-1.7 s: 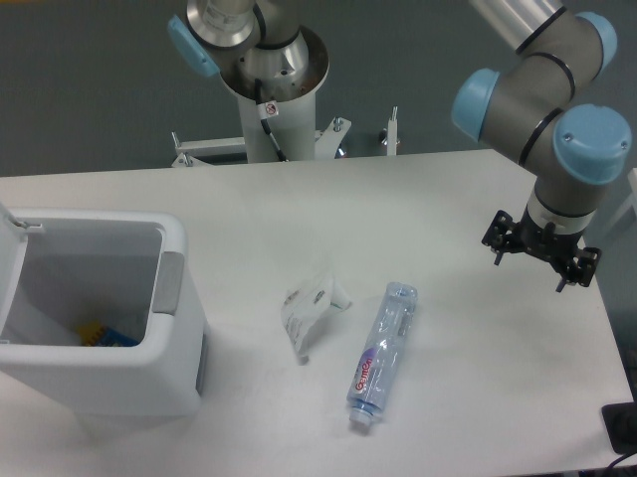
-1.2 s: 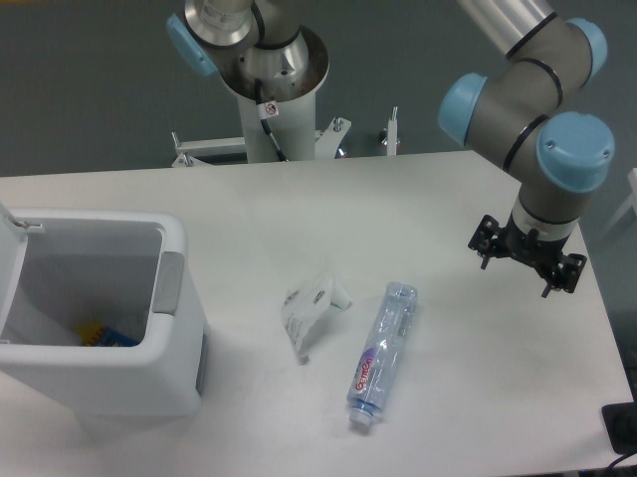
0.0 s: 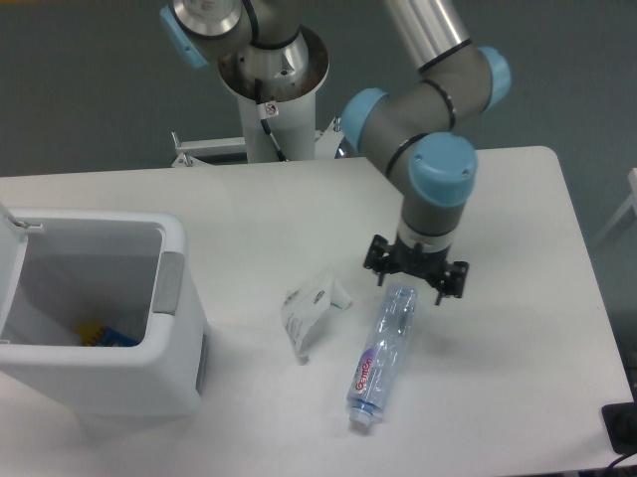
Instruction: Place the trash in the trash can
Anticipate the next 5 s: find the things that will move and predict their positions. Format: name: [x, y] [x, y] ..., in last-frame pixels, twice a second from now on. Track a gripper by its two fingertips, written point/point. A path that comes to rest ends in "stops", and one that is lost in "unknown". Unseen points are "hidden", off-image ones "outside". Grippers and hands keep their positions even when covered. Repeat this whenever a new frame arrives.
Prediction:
crumpled white wrapper: [312, 315] [312, 315] [312, 316] [316, 319] [338, 322] [362, 336] [353, 348] [286, 341] [205, 328] [124, 316] [119, 320]
gripper: [442, 298]/[389, 281] [380, 293]/[331, 273] [344, 304]/[311, 288] [329, 293]/[329, 293] [345, 293]/[345, 293] [355, 300]/[355, 300] [366, 319]/[366, 319] [291, 272]/[291, 272] [162, 229]/[162, 229] [149, 241]/[117, 226] [165, 243]/[102, 212]

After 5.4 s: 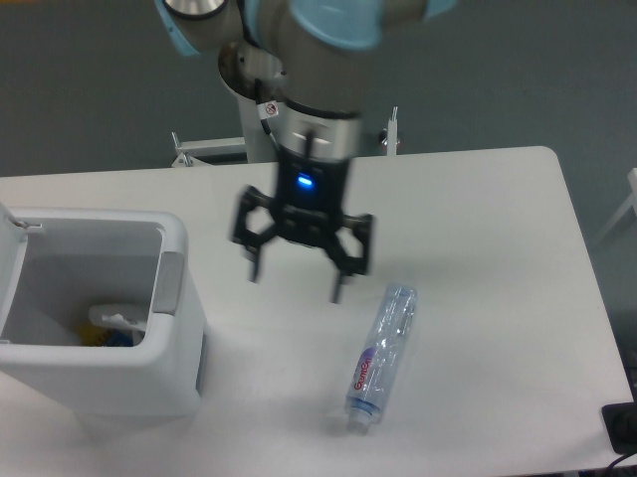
clear plastic bottle: [382, 355] [382, 355] [382, 355] [382, 355] [382, 355] [382, 355] [384, 356] [386, 357] [386, 354] [386, 350] [361, 350]
gripper: [314, 293]/[242, 273] [453, 347]/[385, 335] [470, 352]/[406, 340] [462, 366]/[401, 354] [448, 391]/[388, 376] [428, 397]/[371, 381] [407, 395]/[353, 379] [395, 387]/[352, 375] [387, 384]/[365, 378] [394, 380]/[372, 374] [401, 379]/[377, 374]

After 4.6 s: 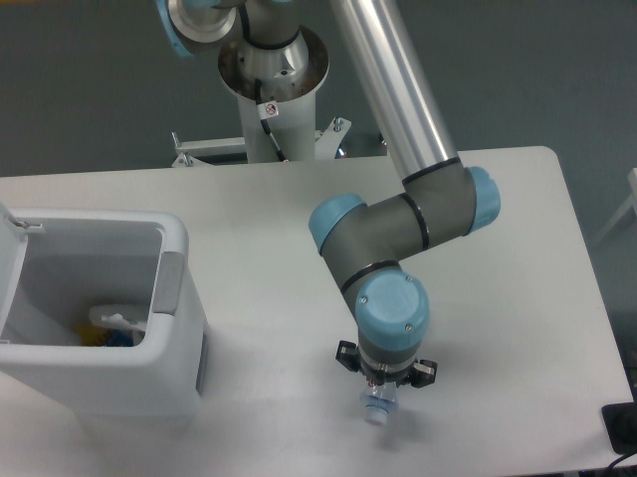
clear plastic bottle: [386, 350] [358, 350] [330, 350] [254, 327] [114, 297] [50, 292] [76, 317] [105, 337] stops
gripper: [394, 380]/[372, 375] [400, 378]/[375, 372] [347, 374]/[318, 363] [265, 343]/[232, 322] [119, 328]/[87, 301] [13, 311]/outside [39, 323]/outside [164, 342]/[91, 285] [372, 336]/[300, 302] [521, 320]/[454, 305] [536, 292]/[472, 276]

